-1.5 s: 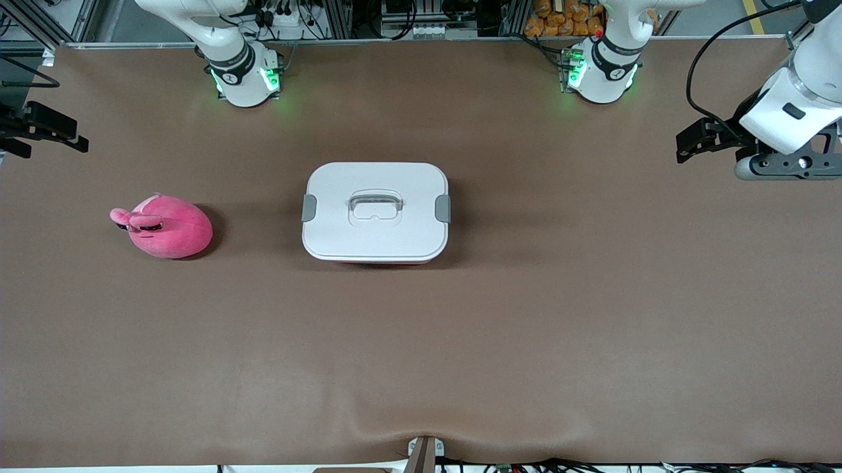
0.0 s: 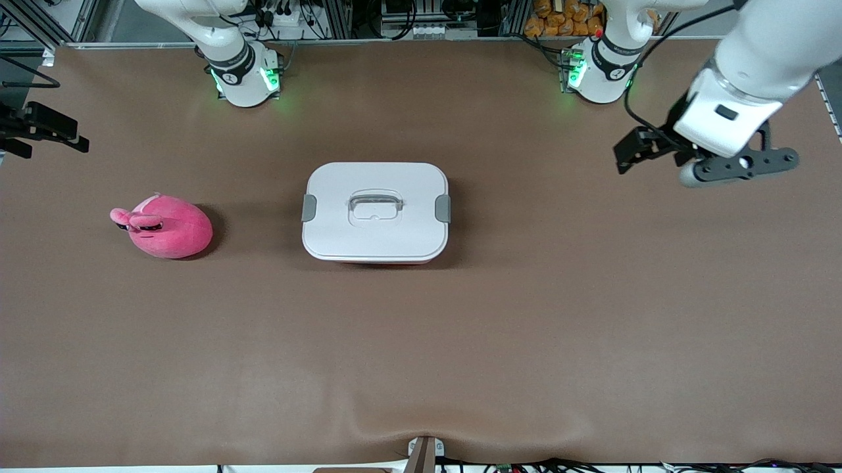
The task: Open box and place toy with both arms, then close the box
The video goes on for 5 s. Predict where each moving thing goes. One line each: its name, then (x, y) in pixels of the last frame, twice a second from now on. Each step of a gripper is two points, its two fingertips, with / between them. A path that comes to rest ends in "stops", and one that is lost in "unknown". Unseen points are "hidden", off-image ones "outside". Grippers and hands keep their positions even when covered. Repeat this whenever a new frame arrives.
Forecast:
robot's left gripper: (624, 174)/(678, 165) (556, 164)/(603, 146) (459, 178)/(498, 156) (400, 194)/(425, 164) (379, 204)/(392, 171) (373, 203)/(383, 172) (374, 200)/(379, 184) (375, 199)/(379, 186) (374, 197)/(377, 189) (374, 194)/(375, 192) (380, 200)/(380, 197)
robot's right gripper: (31, 151)/(84, 146) (32, 152)/(85, 146) (32, 152)/(85, 146) (35, 152)/(87, 146) (39, 156)/(91, 151) (48, 166)/(98, 161) (52, 175)/(100, 170) (52, 189)/(97, 177) (63, 203)/(102, 183) (75, 224)/(107, 193) (90, 241)/(114, 204)

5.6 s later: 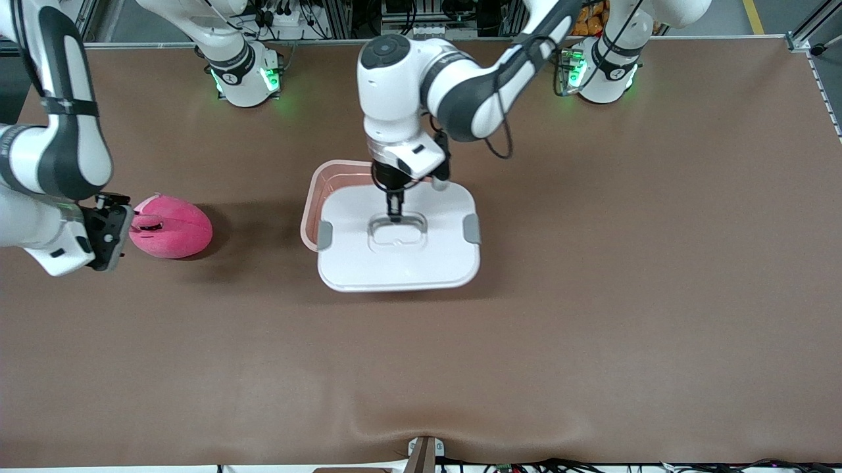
white box lid with handle: (399, 236) (513, 311) (559, 318) (601, 321) (620, 309) (629, 308) stops
pink plush toy: (166, 227) (166, 227) (166, 227) (166, 227) (166, 227) (166, 227) (163, 223) (183, 213) (221, 204) (259, 194) (284, 192)
robot's left gripper: (398, 217)/(398, 215) (507, 286)/(506, 283) (583, 314)/(582, 311) (605, 303)/(604, 300) (627, 290)/(626, 287) (636, 290)/(635, 287) stops
robot's right gripper: (117, 251)/(131, 213) (138, 248)/(148, 210) (147, 238)/(156, 201) (142, 238)/(151, 204) (149, 227)/(153, 213) (150, 223)/(151, 218) (136, 214)/(138, 209) (157, 203)/(160, 198) (192, 194)/(196, 190) (236, 183)/(242, 181) (273, 177)/(278, 176)

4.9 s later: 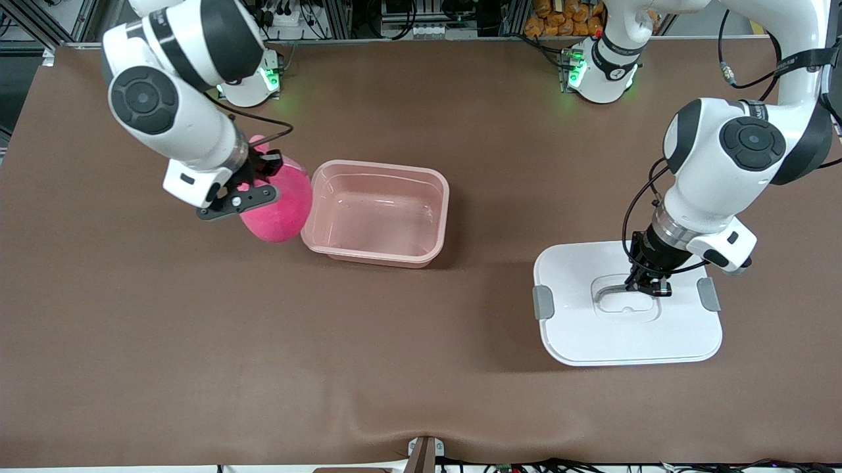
pink plush toy: (274, 196) (311, 183) (335, 193) (341, 197) (341, 201) (347, 207) (355, 214) (364, 218) (378, 219) (386, 218) (386, 218)
robot's right gripper: (260, 180)/(265, 178) (294, 169)/(299, 168) (318, 182)/(324, 181) (327, 188)/(333, 187) (329, 194)/(334, 194) (334, 205)/(340, 204) (347, 215)/(352, 215) (355, 220)/(360, 221) (380, 230)/(385, 230) (399, 235)/(404, 236) (403, 235)/(408, 235)

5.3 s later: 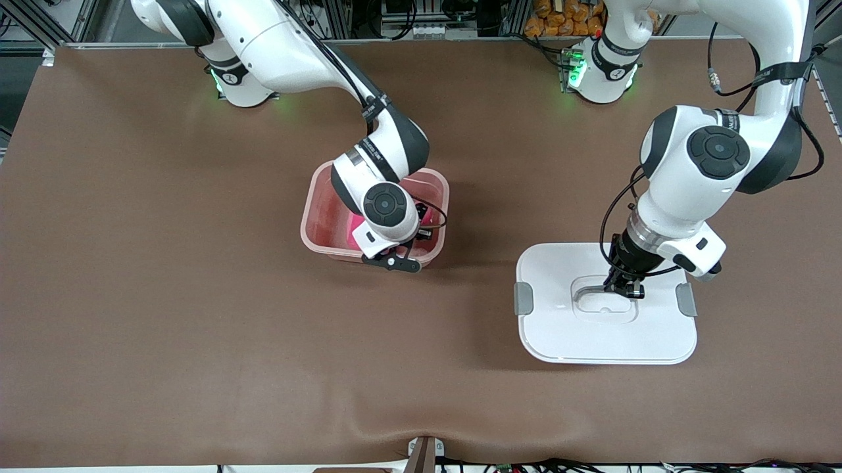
white box lid with handle: (606, 304) (592, 301) (581, 300) (566, 297) (533, 279) (487, 244) (406, 198) (378, 208) (375, 219) stops
robot's left gripper: (612, 288)/(612, 285) (607, 288)/(606, 286) (588, 284)/(588, 281) (576, 281)/(575, 278) (538, 265)/(537, 263) (495, 223)/(495, 220) (406, 178)/(406, 176) (372, 184)/(373, 182) (379, 204)/(380, 201) (374, 196)/(374, 194) (373, 195)/(373, 193)
robot's right gripper: (400, 234)/(410, 236) (385, 231)/(419, 237) (374, 223)/(410, 230) (343, 222)/(383, 233) (286, 208)/(330, 224) (237, 188)/(284, 205) (161, 181)/(212, 193) (104, 166)/(157, 172) (60, 154)/(113, 156) (59, 137)/(110, 138) (16, 139)/(69, 137)

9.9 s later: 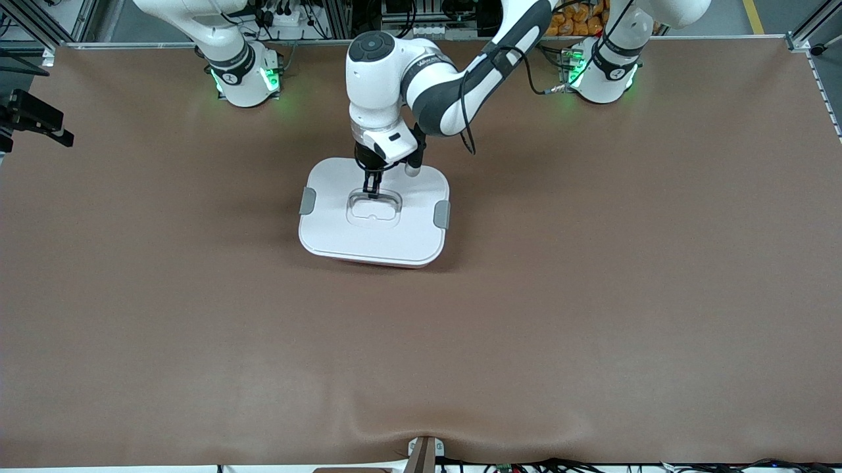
robot's left gripper: (375, 193)/(375, 191) (374, 192)/(375, 190) (374, 191)/(374, 189) (371, 197)/(375, 179) (365, 199)/(372, 170) (405, 233)/(409, 199) (504, 286)/(498, 246) (566, 295)/(562, 251) (654, 265)/(661, 221) (663, 224)/(694, 193) (657, 190)/(706, 177)
robot's right gripper: (11, 146)/(68, 141) (8, 145)/(65, 140) (9, 144)/(66, 140) (17, 146)/(75, 140) (18, 145)/(75, 139) (21, 144)/(78, 138) (21, 144)/(78, 138) (21, 144)/(77, 138) (21, 142)/(78, 138) (24, 142)/(80, 138) (29, 142)/(85, 138)

